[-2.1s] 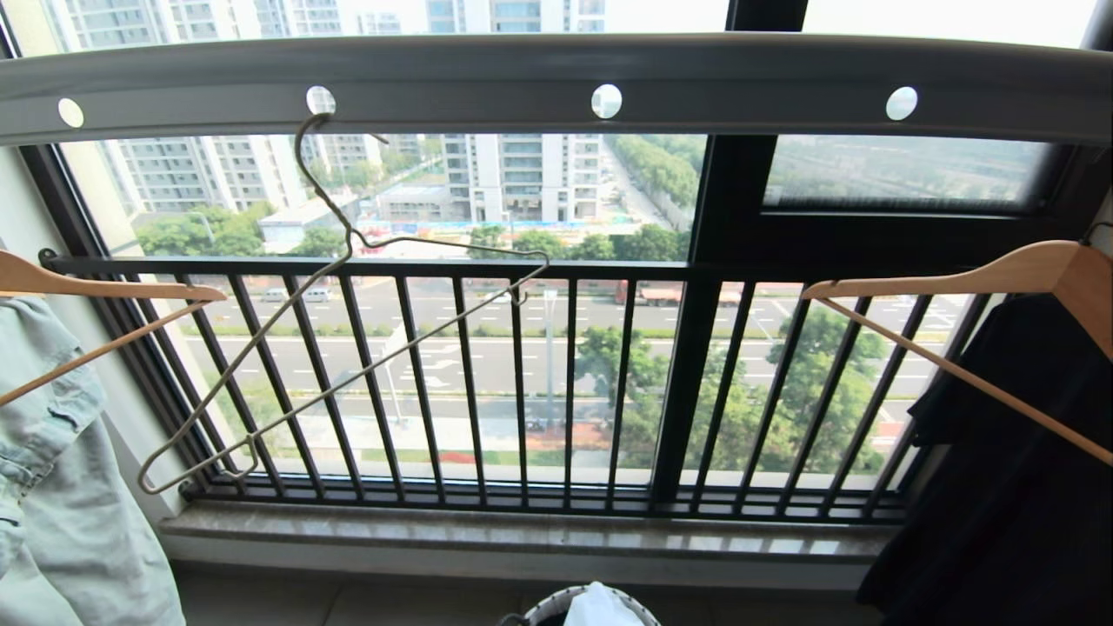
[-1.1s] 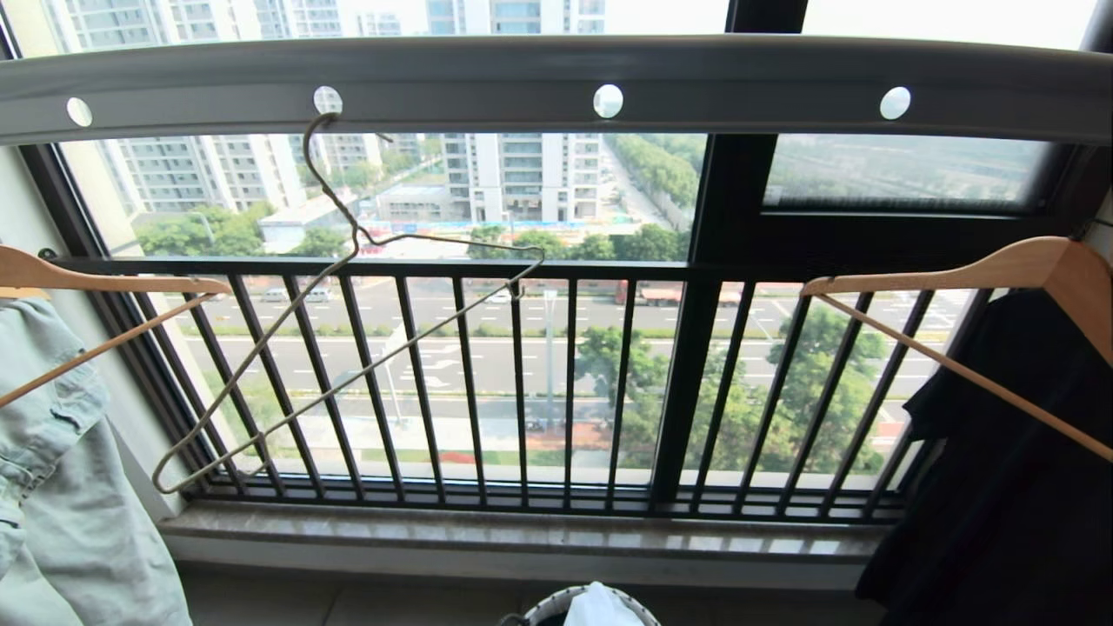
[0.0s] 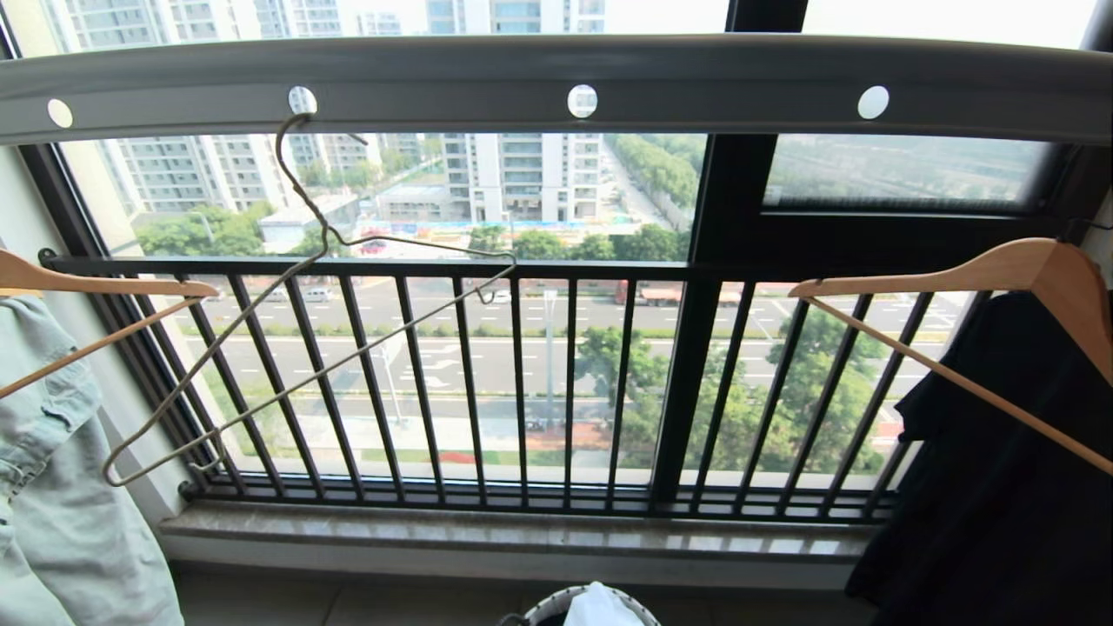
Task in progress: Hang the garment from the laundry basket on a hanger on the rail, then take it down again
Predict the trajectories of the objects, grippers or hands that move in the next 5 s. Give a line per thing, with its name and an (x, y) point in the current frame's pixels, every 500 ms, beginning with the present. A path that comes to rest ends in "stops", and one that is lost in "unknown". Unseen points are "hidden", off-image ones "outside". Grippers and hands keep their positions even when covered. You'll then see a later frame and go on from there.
robot's left gripper: outside outside outside outside outside (6, 304) (86, 316) (141, 309) (194, 321) (251, 317) (278, 321)

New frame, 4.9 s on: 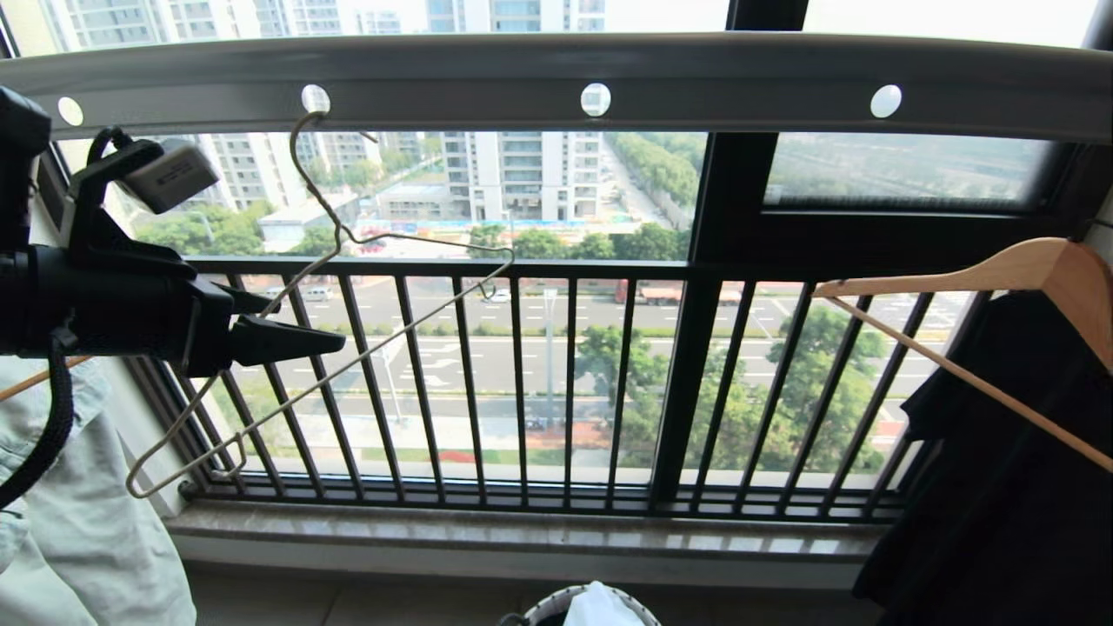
beige wire hanger: (322, 311) (300, 320) (318, 318) (311, 320) (306, 318) (299, 313) (288, 310) (271, 306) (252, 302) (254, 337) (273, 397)
robot's left gripper: (276, 319) (283, 328) (282, 329) (282, 330) (278, 327) (269, 321) (258, 321) (237, 317) (216, 318) (194, 320) (199, 415)

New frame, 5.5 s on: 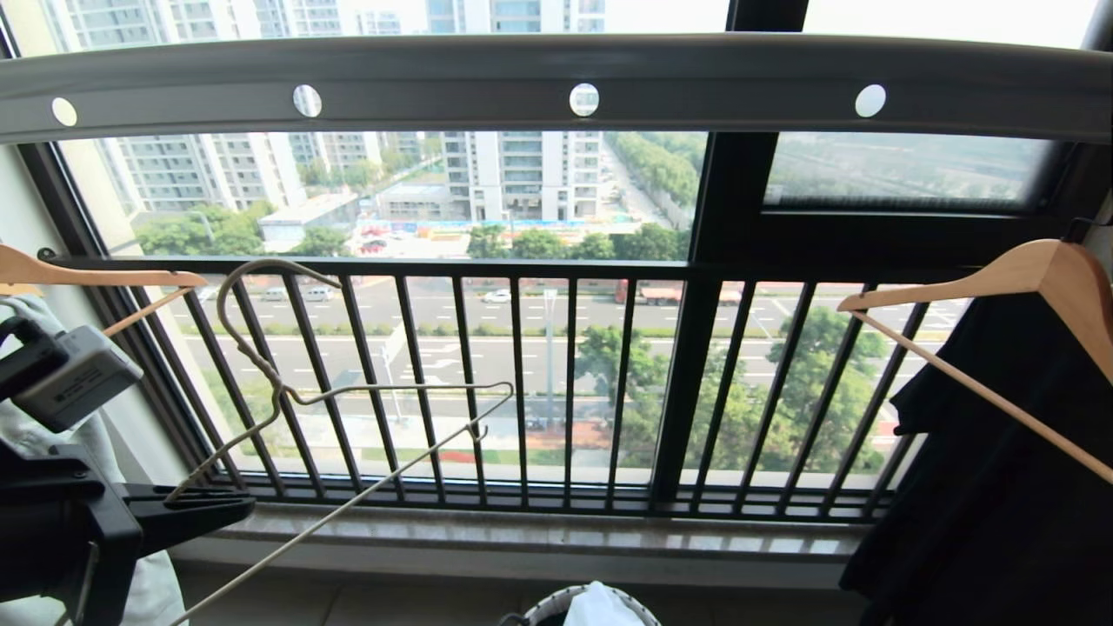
white T-shirt with navy print: (602, 610) (602, 610) (602, 610) (602, 609) (602, 607) (602, 604) (602, 600) (603, 596) (603, 592) (605, 582) (607, 572)

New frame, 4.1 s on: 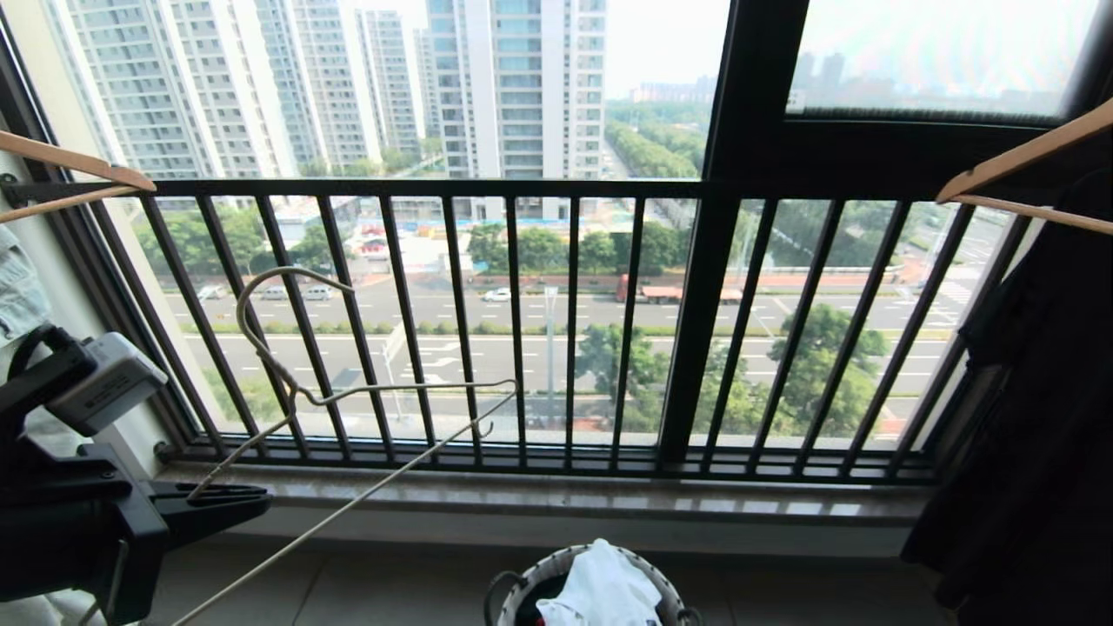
white T-shirt with navy print: (603, 591) (605, 581) (607, 571) (609, 561) (612, 551) (612, 550) (612, 549) (614, 545) (619, 535) (622, 525) (625, 514)

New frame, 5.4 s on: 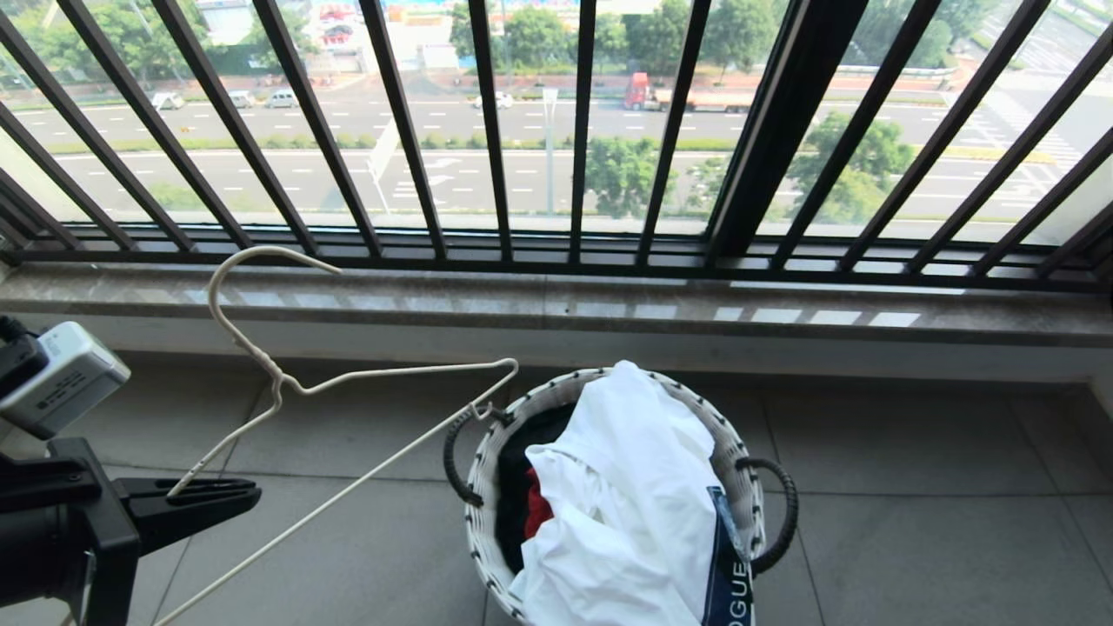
beige wire hanger: (290, 449) (285, 444) (272, 430) (252, 399) (225, 358) (206, 337) (193, 325) stops
robot's left gripper: (210, 500) (206, 497) (195, 493) (189, 462) (149, 426) (134, 413) (116, 406) stops
robot's right gripper: outside outside outside (1052, 532) (781, 467) (626, 459) (579, 464) (582, 470) (586, 482) (614, 526) (637, 547)

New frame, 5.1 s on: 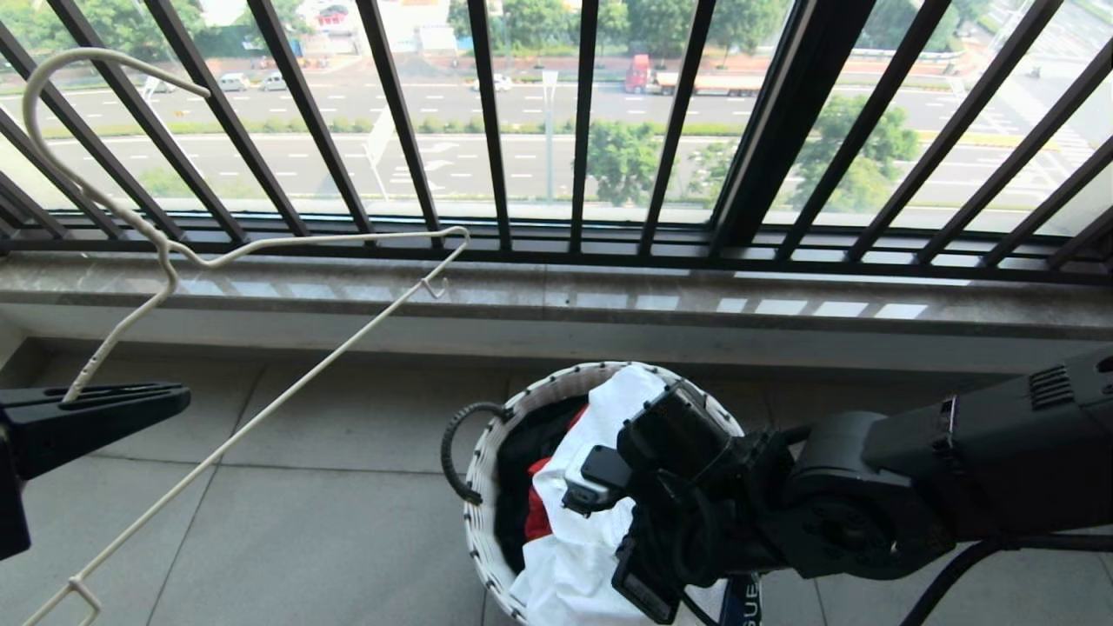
robot's right gripper: (627, 557) (583, 555) (608, 617) outside outside (577, 578) (563, 494) (588, 469) (583, 444) (594, 424) (599, 411)

